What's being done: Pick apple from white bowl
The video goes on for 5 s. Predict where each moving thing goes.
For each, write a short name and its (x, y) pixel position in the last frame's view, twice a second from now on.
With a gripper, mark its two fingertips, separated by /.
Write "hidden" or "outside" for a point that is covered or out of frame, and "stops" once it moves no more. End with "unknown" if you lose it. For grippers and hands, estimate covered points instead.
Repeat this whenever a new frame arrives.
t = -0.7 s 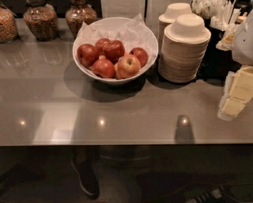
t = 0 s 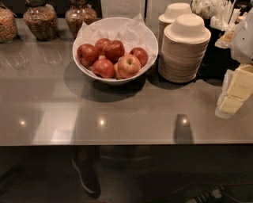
robot gripper with yellow fingers: (223, 115)/(221, 107) (195, 100)/(195, 92) (168, 85)/(168, 78) (148, 73)/(149, 66) (142, 69)/(144, 61) (128, 72)/(130, 63) (118, 70)/(122, 61) (116, 69)/(121, 60) (117, 72)/(122, 62) (119, 76)/(124, 65) (120, 77)/(125, 66)

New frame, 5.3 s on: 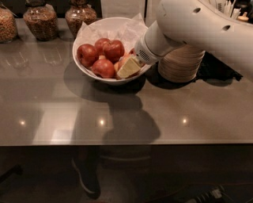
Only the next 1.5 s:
red and yellow apple: (130, 66) (132, 65) (133, 58) (134, 53)
robot gripper with yellow fingers: (120, 77)/(125, 66) (122, 77)/(128, 65) (123, 71)/(128, 60) (123, 65)/(128, 55)

